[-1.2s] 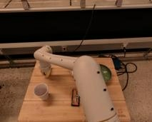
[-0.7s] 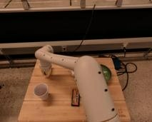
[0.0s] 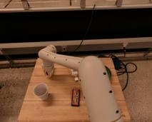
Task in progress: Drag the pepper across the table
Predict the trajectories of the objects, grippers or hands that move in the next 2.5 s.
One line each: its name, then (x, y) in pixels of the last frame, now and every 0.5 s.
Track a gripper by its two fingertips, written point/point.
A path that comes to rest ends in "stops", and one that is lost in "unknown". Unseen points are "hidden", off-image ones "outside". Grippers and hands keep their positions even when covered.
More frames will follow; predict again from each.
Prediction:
small dark pepper: (47, 74) (50, 74) (52, 75) (53, 75) (54, 76) (54, 76)
robot's right gripper: (48, 77)/(47, 77) (51, 77)/(50, 77) (52, 78)/(52, 77) (53, 78)/(53, 78) (54, 79)/(53, 79) (54, 80)/(53, 79)

